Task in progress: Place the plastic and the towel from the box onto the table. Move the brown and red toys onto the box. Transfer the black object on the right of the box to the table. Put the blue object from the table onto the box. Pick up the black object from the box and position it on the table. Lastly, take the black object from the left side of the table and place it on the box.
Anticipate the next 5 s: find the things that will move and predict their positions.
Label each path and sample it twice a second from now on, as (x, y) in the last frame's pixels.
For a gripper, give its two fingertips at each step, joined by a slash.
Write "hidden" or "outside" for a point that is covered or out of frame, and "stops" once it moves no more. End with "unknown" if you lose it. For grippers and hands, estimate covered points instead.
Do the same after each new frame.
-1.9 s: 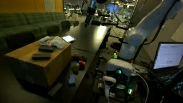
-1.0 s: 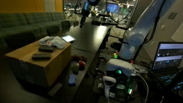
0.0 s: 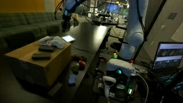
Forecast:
crumpled white plastic: (56, 43) (56, 43) (56, 44) (57, 44) (57, 45) (56, 45) (58, 44) (60, 41) (62, 37) (65, 34) (66, 34)
white towel: (49, 41) (49, 41) (49, 41) (49, 41) (49, 42) (49, 42) (49, 42) (50, 41) (53, 40) (57, 39) (59, 39)
gripper: (64, 28)/(64, 32) (60, 32)/(60, 35) (58, 35)/(58, 39) (58, 39)/(58, 42) (57, 40)/(57, 43) (57, 42)/(57, 46) (58, 44)/(58, 46) (60, 41)/(60, 42) (62, 36)/(62, 36) (66, 32)/(66, 32) (65, 34)/(65, 34)

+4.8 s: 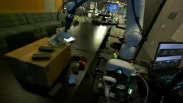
crumpled white plastic: (65, 33) (67, 34) (69, 34) (69, 31) (69, 30) (72, 27) (75, 27) (78, 32) (80, 38) (81, 44) (82, 47)
white towel: (58, 39) (60, 40) (61, 41) (63, 40) (65, 39) (70, 36) (74, 37) (76, 43) (79, 48) (80, 50) (80, 51)
gripper: (66, 32)/(66, 32) (67, 36)/(67, 36) (70, 35)/(70, 35) (70, 33)/(70, 33) (71, 31)/(71, 31) (74, 28)/(73, 28) (77, 27)/(76, 27) (79, 32)/(79, 32) (81, 38)/(81, 38) (82, 43)/(82, 43) (84, 46)/(83, 47)

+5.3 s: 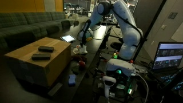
brown plush toy: (78, 58) (78, 58) (78, 58) (78, 58) (78, 58) (78, 58) (78, 58) (78, 58) (78, 58) (78, 57) (80, 50)
gripper: (84, 46)/(82, 47) (83, 43)/(80, 46) (82, 46)/(79, 48) (81, 52)/(78, 55) (81, 56)/(77, 59) (81, 57)/(78, 60) (81, 57)/(78, 60) (81, 58)/(79, 60) (80, 59)/(79, 59) (80, 58)/(80, 58) (82, 51)/(82, 52)

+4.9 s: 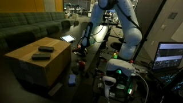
brown plush toy: (80, 51) (80, 41) (72, 34) (62, 30) (53, 32) (45, 36) (43, 40) (42, 41) stops
gripper: (82, 52)/(81, 53) (82, 42)/(82, 43) (75, 34)/(75, 34) (64, 30)/(64, 31) (55, 32)/(54, 33) (49, 37)/(48, 38) (46, 40)/(46, 41) (47, 37)/(46, 40) (56, 34)/(56, 38) (70, 37)/(69, 40) (79, 43)/(79, 47)

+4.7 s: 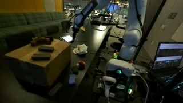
red and green plush toy: (78, 66) (78, 66) (78, 66) (78, 66) (78, 66) (78, 67) (78, 66) (78, 66) (80, 61) (78, 51) (72, 41)
gripper: (74, 38)/(73, 42) (80, 46)/(80, 49) (80, 52)/(79, 56) (81, 58)/(80, 62) (81, 60)/(80, 65) (82, 61)/(81, 65) (81, 62)/(80, 66) (81, 63)/(80, 65) (82, 60)/(82, 60) (80, 49)/(80, 50) (73, 37)/(73, 38)

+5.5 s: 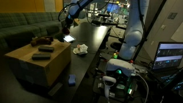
red and green plush toy: (62, 35) (57, 39) (56, 43) stops
gripper: (65, 32)/(64, 32) (59, 37)/(58, 37) (59, 44)/(59, 44) (59, 41)/(58, 43) (61, 36)/(59, 38) (67, 32)/(65, 34) (76, 36)/(74, 38) (81, 41)/(79, 44) (83, 45)/(81, 47) (84, 46)/(82, 48) (83, 47)/(81, 49)

